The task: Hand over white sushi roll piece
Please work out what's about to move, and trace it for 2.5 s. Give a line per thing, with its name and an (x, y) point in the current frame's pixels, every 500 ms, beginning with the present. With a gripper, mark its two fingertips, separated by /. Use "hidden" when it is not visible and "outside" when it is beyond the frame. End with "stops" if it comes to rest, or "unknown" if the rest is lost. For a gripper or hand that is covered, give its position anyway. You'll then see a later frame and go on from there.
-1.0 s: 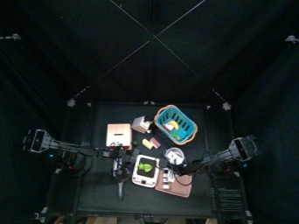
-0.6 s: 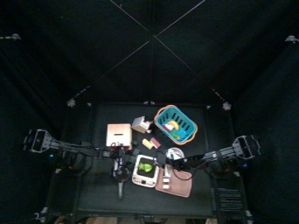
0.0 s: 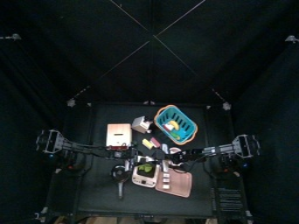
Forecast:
left gripper: (141, 163)/(142, 154) (146, 163)/(147, 154) (149, 162)/(149, 155) (149, 160)/(149, 156) (147, 159)/(148, 156) (146, 159)/(147, 155)

